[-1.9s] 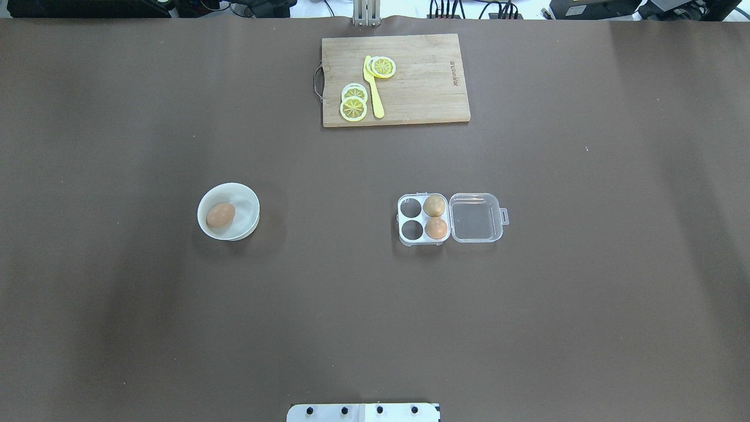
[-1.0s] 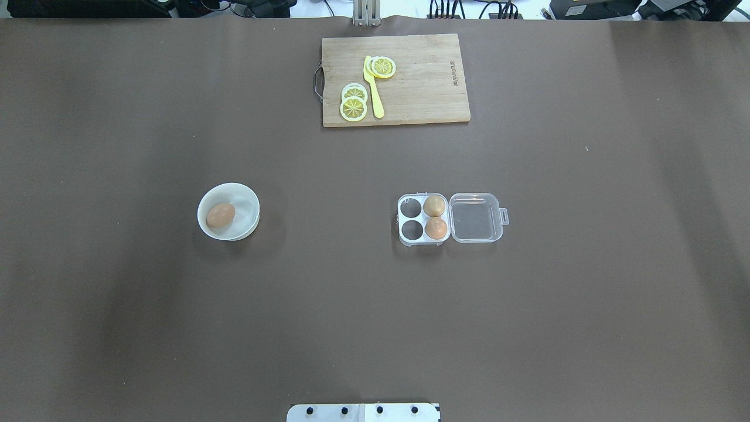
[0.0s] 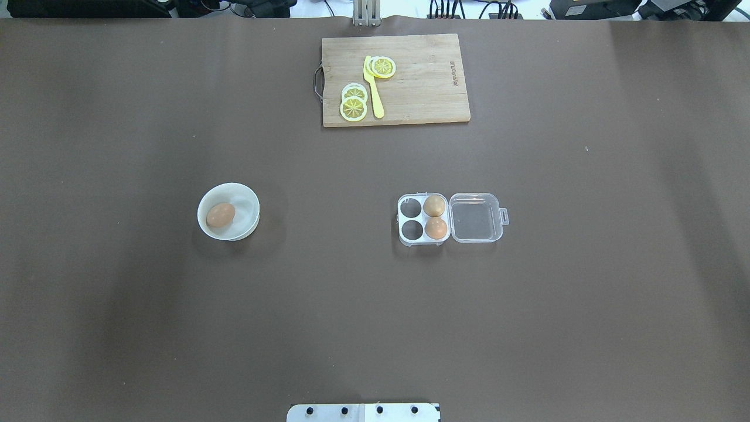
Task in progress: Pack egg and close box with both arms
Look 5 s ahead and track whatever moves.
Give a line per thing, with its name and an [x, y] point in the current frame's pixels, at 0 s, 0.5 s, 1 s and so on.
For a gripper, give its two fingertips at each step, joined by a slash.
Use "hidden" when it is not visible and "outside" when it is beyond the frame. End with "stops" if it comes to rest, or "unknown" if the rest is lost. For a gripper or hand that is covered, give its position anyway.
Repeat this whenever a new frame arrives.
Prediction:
robot's left gripper: outside outside outside outside/[45, 88] [93, 135]/[144, 127] [156, 180]/[205, 179] [193, 201]/[234, 202] [201, 208]/[237, 210] [208, 206]/[242, 209] stops

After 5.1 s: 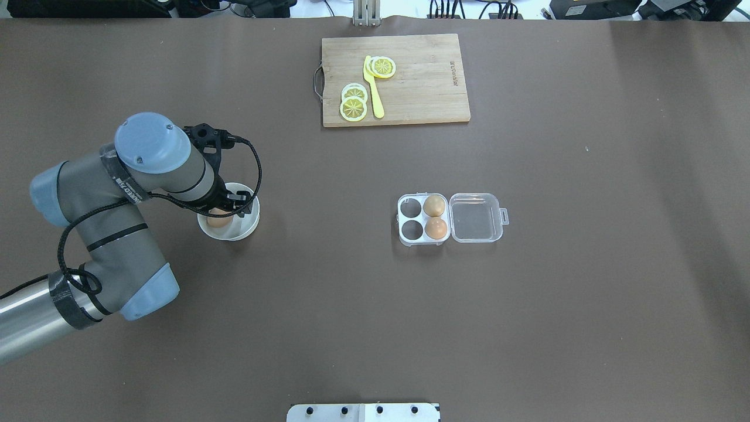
brown egg: [220, 216] [220, 217] [220, 218] [220, 217] [220, 214] [221, 211] [256, 189] [315, 207] [357, 215] [384, 214] [409, 212]
robot's left gripper: [213, 210]/[245, 214] [213, 211]/[245, 215] [213, 214]/[243, 217] [214, 216]/[244, 219] [219, 217]/[241, 219] [214, 207]/[236, 208] [251, 182]/[274, 177] [313, 205]/[335, 198] [352, 228]/[373, 222] [374, 219]/[397, 217] [392, 204]/[415, 202]
robot's right gripper: outside outside outside outside outside [747, 122]/outside [718, 99]/outside [657, 99]/[696, 108] [640, 101]/[678, 112] [625, 104]/[663, 116] [616, 108]/[654, 120]

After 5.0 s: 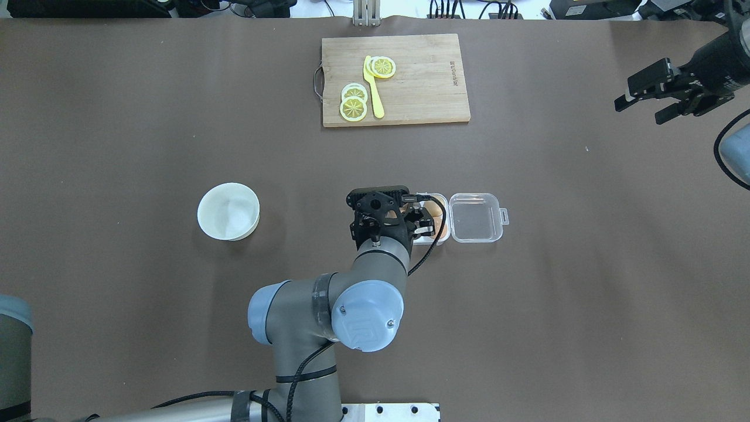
robot's left gripper: [390, 205]/[414, 204] [396, 193]/[419, 192] [402, 195]/[424, 193] [402, 197]/[425, 195] [402, 198]/[425, 196] [404, 198]/[428, 194] [396, 199]/[437, 192] [402, 171]/[447, 161] [370, 171]/[410, 160] [371, 160]/[374, 159] [368, 161]/[368, 161]
robot's right gripper: [616, 108]/[654, 120] [610, 109]/[648, 121] [608, 108]/[646, 120] [606, 107]/[645, 119] [605, 106]/[644, 119] [605, 106]/[643, 119] [605, 106]/[643, 119] [582, 107]/[621, 120] [513, 135]/[551, 146] [497, 164]/[533, 174] [503, 184]/[532, 194]

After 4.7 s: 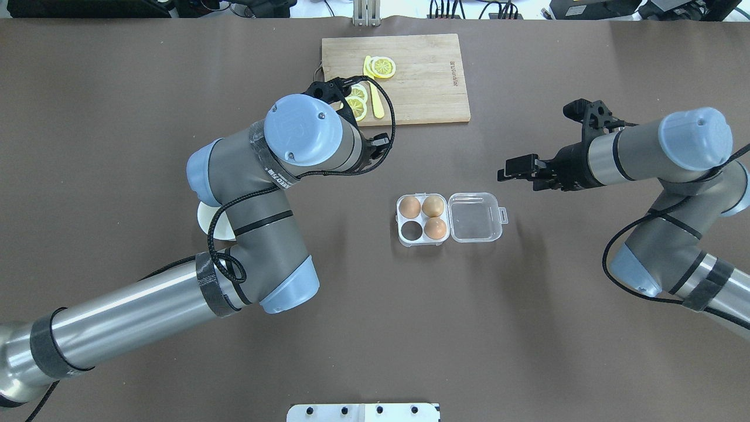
robot's right gripper: [499, 176]/[533, 185] [503, 186]/[529, 197] [496, 197]/[518, 208] [494, 205]/[515, 215] [493, 210]/[514, 219] [493, 213]/[509, 220] stops

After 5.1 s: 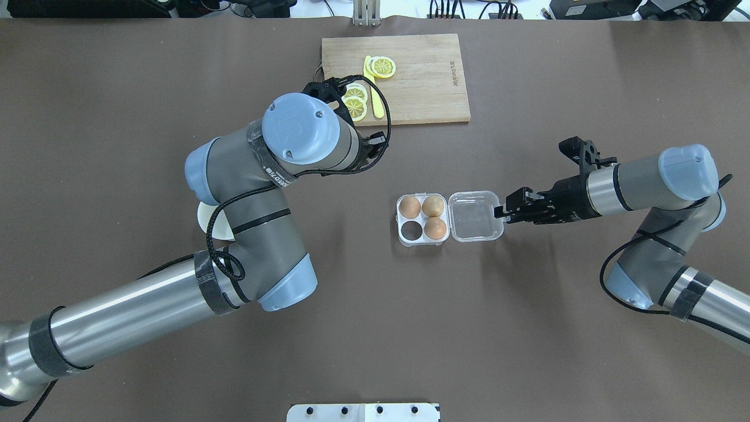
robot's left gripper: [367, 160]/[367, 160] [367, 160]/[367, 160] [367, 160]/[367, 160] [366, 160]/[366, 160] [366, 160]/[366, 160] [363, 165]/[363, 165] [370, 190]/[370, 190] [376, 201]/[376, 201] [387, 207]/[387, 207] stops
robot's right gripper: [495, 213]/[506, 218] [497, 214]/[507, 219] [498, 215]/[506, 218] [500, 215]/[506, 217] [504, 214]/[505, 214] [503, 213]/[504, 213] [502, 212]/[502, 212] [502, 209]/[502, 209] [501, 208]/[501, 208] [502, 205]/[502, 205] [505, 198]/[506, 199]

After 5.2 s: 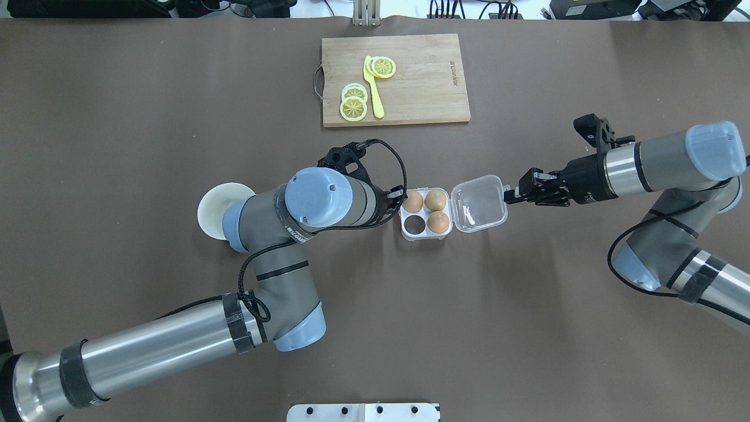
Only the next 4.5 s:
clear plastic egg box with hinged lid: [455, 209] [454, 208] [453, 208] [452, 208] [450, 206] [447, 205] [445, 205] [442, 206] [440, 208] [437, 211]
robot's right gripper: [505, 198]/[506, 198] [502, 197]/[503, 197] [500, 196]/[501, 197] [498, 196]/[499, 196] [494, 195]/[494, 195] [483, 191]/[483, 191] [470, 190]/[470, 190] [467, 192]/[467, 193] [459, 197]/[460, 197] [452, 199]/[452, 199]

